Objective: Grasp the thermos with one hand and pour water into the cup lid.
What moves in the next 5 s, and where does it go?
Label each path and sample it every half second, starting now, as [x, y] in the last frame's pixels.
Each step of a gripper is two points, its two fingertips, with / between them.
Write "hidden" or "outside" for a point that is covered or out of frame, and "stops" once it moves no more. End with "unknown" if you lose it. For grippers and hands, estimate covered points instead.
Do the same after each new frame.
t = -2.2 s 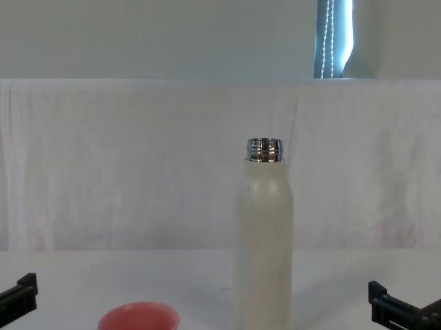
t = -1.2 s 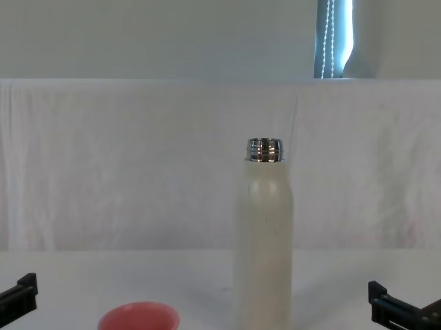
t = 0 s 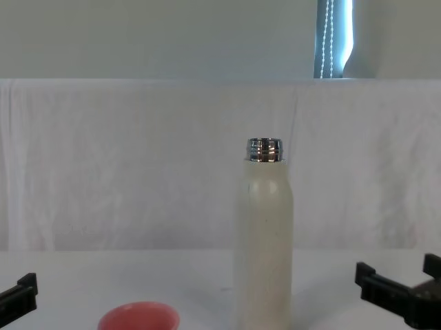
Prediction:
cream thermos with steel neck: [264, 243] [264, 243] [264, 243] [262, 242] [260, 242] [259, 242] [260, 241] [260, 241] [261, 241] [261, 241] [265, 234]
robot's right gripper: [359, 261]/[424, 256] [327, 242]/[385, 236] [267, 242]/[321, 234] [248, 249]/[299, 241] [238, 249]/[289, 241] [227, 248]/[276, 241] stops

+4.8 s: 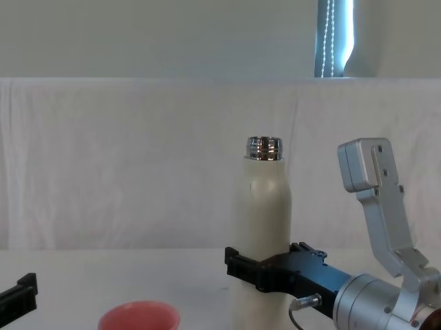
cream thermos with steel neck: [261, 241] [271, 222] [282, 193] [307, 202] [314, 204] [311, 212] [307, 223] [300, 238] [291, 247] [274, 250] [257, 252]
robot's right gripper: [228, 248]/[275, 241] [236, 233]/[283, 227] [248, 205]/[294, 192] [274, 216]/[318, 198] [281, 221]/[326, 195] [279, 230]/[323, 193] [278, 250]/[318, 202] [279, 266]/[315, 212] [276, 277]/[306, 220] [265, 276]/[292, 215] [246, 284]/[270, 220]

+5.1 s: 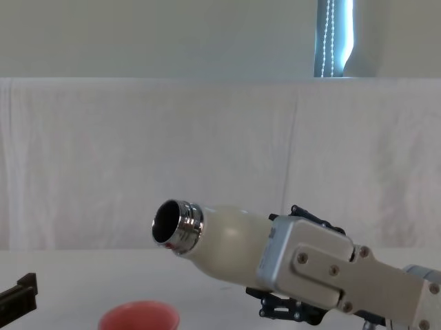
cream thermos with steel neck: [254, 253] [259, 257] [261, 254] [260, 249] [253, 243] [246, 242] [245, 245] [243, 247] [246, 245] [246, 242] [244, 242]
robot's right gripper: [246, 283]/[269, 219] [251, 287]/[273, 223] [255, 285]/[276, 221] [254, 279]/[273, 215] [251, 269]/[267, 206] [246, 269]/[261, 205] [245, 272]/[256, 209] [246, 273]/[255, 209] [248, 270]/[257, 206] stops

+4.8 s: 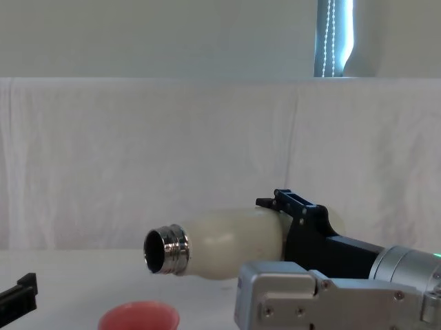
cream thermos with steel neck: [245, 241] [242, 245] [239, 248] stops
robot's right gripper: [248, 266]/[256, 202] [245, 270]/[253, 206] [241, 273]/[250, 208] stops

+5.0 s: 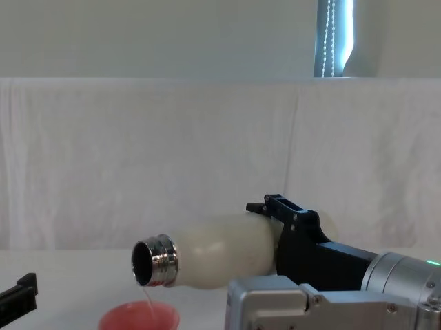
cream thermos with steel neck: [236, 249] [236, 251] [234, 250] [231, 250] [241, 231] [255, 212] [282, 197] [306, 190] [319, 197] [324, 214] [329, 229]
robot's right gripper: [239, 272]/[247, 208] [239, 274]/[246, 209] [237, 274]/[245, 209] [233, 276]/[244, 210] [231, 266]/[249, 202] [240, 239]/[273, 183] [254, 219]/[297, 180] [273, 207]/[320, 183] [284, 210]/[331, 195] [289, 223]/[335, 210] [295, 237]/[341, 225]

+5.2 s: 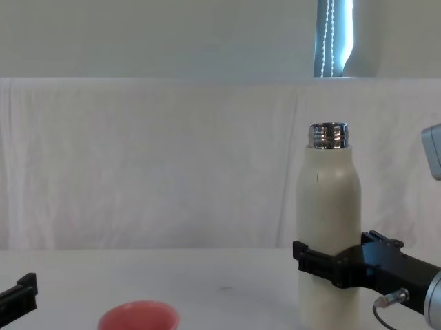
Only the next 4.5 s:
robot's right gripper: [295, 241]/[341, 230] [295, 244]/[341, 234] [297, 247]/[343, 238] [294, 249]/[341, 239] [294, 249]/[340, 239] [294, 250]/[341, 239] [293, 250]/[342, 239] [293, 250]/[342, 239] [300, 247]/[348, 238] [309, 250]/[356, 244]

